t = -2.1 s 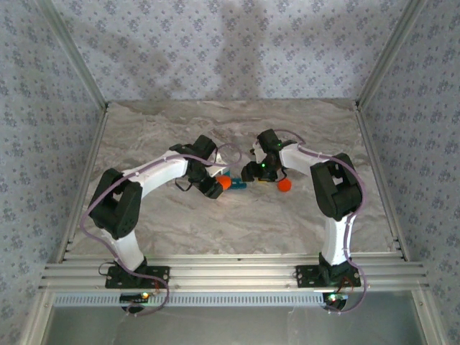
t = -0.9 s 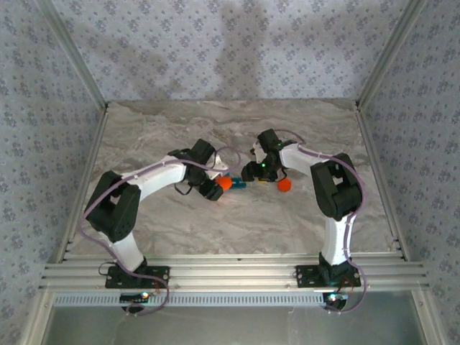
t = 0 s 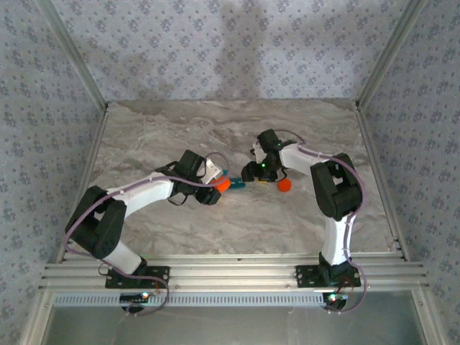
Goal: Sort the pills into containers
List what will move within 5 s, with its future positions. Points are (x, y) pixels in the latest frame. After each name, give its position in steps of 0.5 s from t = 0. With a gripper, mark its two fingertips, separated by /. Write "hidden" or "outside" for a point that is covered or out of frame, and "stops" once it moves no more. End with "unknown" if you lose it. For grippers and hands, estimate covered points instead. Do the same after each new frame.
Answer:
orange pill bottle: (221, 184) (221, 177) (224, 156) (232, 130) (238, 112) (240, 102) (239, 102) (238, 102) (238, 108) (236, 114) (236, 118)
orange bottle cap: (284, 185) (284, 185) (284, 185) (284, 185) (284, 185) (284, 185) (284, 185) (284, 180) (285, 152) (283, 123) (276, 106)
robot's left gripper: (209, 190)/(218, 197) (211, 185)/(219, 192) (217, 165)/(225, 173) (230, 129)/(238, 138) (235, 113)/(244, 123) (238, 102)/(246, 113) (237, 102)/(246, 113) (237, 102)/(245, 113) (236, 107)/(244, 117) (232, 111)/(239, 122) (234, 116)/(241, 128)
robot's right gripper: (244, 181)/(257, 181) (244, 175)/(257, 176) (263, 154)/(277, 159) (281, 172)/(297, 176) (277, 184)/(295, 187) (277, 186)/(293, 188) (277, 187)/(291, 187) (278, 189)/(288, 189) (279, 163)/(289, 165) (281, 116)/(291, 120) (273, 107)/(280, 112)

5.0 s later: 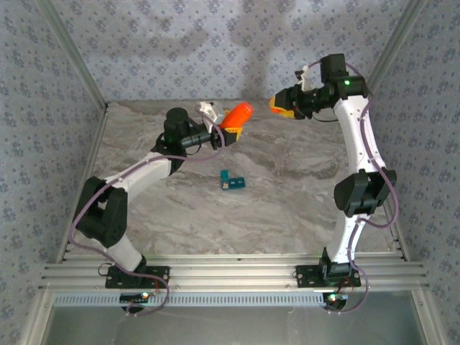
orange pill bottle: (236, 118) (237, 120) (237, 119) (238, 122) (238, 124) (239, 127) (239, 130) (240, 129) (242, 125) (240, 112) (240, 98)
orange bottle cap: (276, 105) (269, 104) (259, 112) (254, 114) (253, 116) (253, 120) (253, 125) (253, 125) (254, 120) (252, 104) (249, 87)
robot's left gripper: (235, 117)/(241, 128) (236, 121)/(241, 132) (236, 119)/(241, 130) (236, 123)/(240, 134) (237, 125)/(240, 137) (238, 130)/(239, 141) (238, 132)/(238, 144) (240, 132)/(239, 144) (243, 127)/(243, 140) (240, 114)/(244, 125) (238, 100)/(244, 109)
robot's right gripper: (272, 106)/(279, 112) (266, 106)/(271, 111) (257, 114)/(262, 119) (252, 117)/(257, 121) (250, 119)/(255, 123) (250, 125)/(255, 130) (250, 129)/(254, 133) (250, 130)/(256, 134) (245, 124)/(256, 131) (262, 109)/(274, 119) (277, 92)/(291, 102)

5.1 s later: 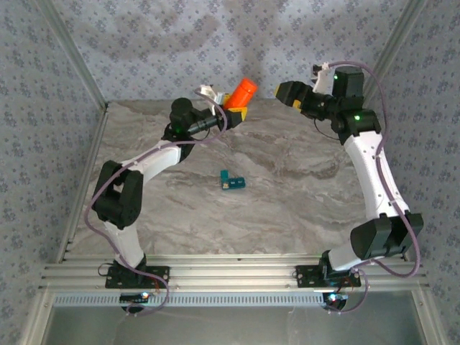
orange pill bottle: (240, 96) (246, 92) (246, 94) (247, 95) (248, 96) (249, 98) (250, 102) stops
orange bottle cap: (249, 85) (254, 80) (256, 81) (257, 82) (257, 83) (258, 86) (257, 91) (258, 93) stops
robot's left gripper: (239, 100)/(246, 108) (247, 96)/(253, 105) (248, 96)/(254, 105) (249, 97)/(255, 107) (249, 99)/(255, 108) (250, 103)/(256, 112) (250, 108)/(256, 118) (251, 105)/(257, 116) (252, 107)/(257, 117) stops
robot's right gripper: (276, 91)/(290, 100) (256, 90)/(271, 95) (245, 91)/(259, 95) (243, 91)/(255, 94) (245, 90)/(252, 93) (246, 94)/(254, 97) (246, 101)/(254, 102) (246, 104)/(256, 104) stops

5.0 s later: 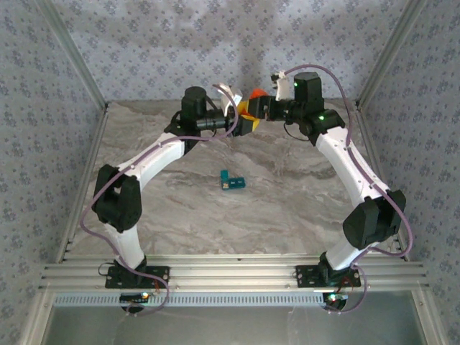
orange pill bottle: (252, 105) (252, 104) (249, 104) (246, 101) (246, 99) (248, 98) (248, 99) (247, 101) (247, 104) (249, 106) (241, 96)
orange bottle cap: (258, 95) (258, 94) (255, 93) (251, 90) (251, 87) (253, 86) (253, 88) (253, 89) (253, 92) (253, 94) (246, 85)
robot's left gripper: (253, 110)/(259, 121) (255, 113)/(259, 121) (252, 111)/(258, 119) (245, 106)/(251, 115) (248, 99)/(253, 107) (250, 103)/(254, 112) (250, 106)/(254, 115) (250, 107)/(254, 115) (249, 109)/(255, 117) (249, 109)/(255, 118) (243, 103)/(248, 111)
robot's right gripper: (246, 105)/(256, 106) (246, 105)/(256, 106) (249, 101)/(263, 102) (274, 92)/(288, 95) (268, 76)/(280, 84) (257, 73)/(269, 78) (248, 83)/(258, 87) (249, 86)/(254, 88) (248, 89)/(255, 92) (249, 90)/(257, 94) (262, 82)/(275, 90)

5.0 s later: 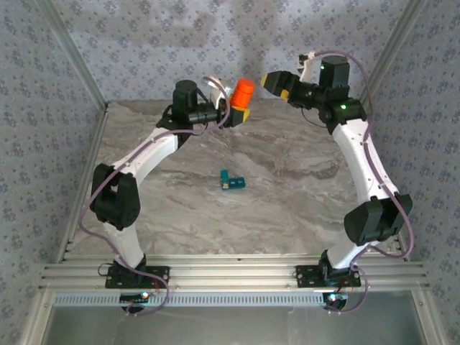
orange pill bottle: (241, 96) (244, 94) (245, 98) (245, 100) (246, 102) (249, 102) (249, 97) (248, 97) (248, 97) (250, 99) (250, 101)
orange bottle cap: (246, 85) (249, 83) (250, 86) (250, 88) (250, 90) (252, 91) (252, 85) (252, 85) (253, 86) (255, 88) (256, 89)
robot's left gripper: (243, 103)/(249, 111) (247, 103)/(250, 111) (250, 107)/(252, 114) (250, 108)/(252, 115) (250, 109)/(254, 116) (251, 108)/(257, 115) (248, 103)/(253, 111) (249, 101)/(251, 109) (253, 107)/(255, 114) (255, 109)/(256, 115) (255, 112)/(256, 119)
robot's right gripper: (262, 82)/(275, 90) (262, 74)/(272, 76) (248, 84)/(258, 85) (248, 88)/(252, 88) (248, 91)/(255, 91) (248, 90)/(257, 92) (257, 81)/(271, 87) (265, 72)/(276, 75) (251, 77)/(260, 80) (251, 82)/(257, 84) (253, 85)/(258, 87)

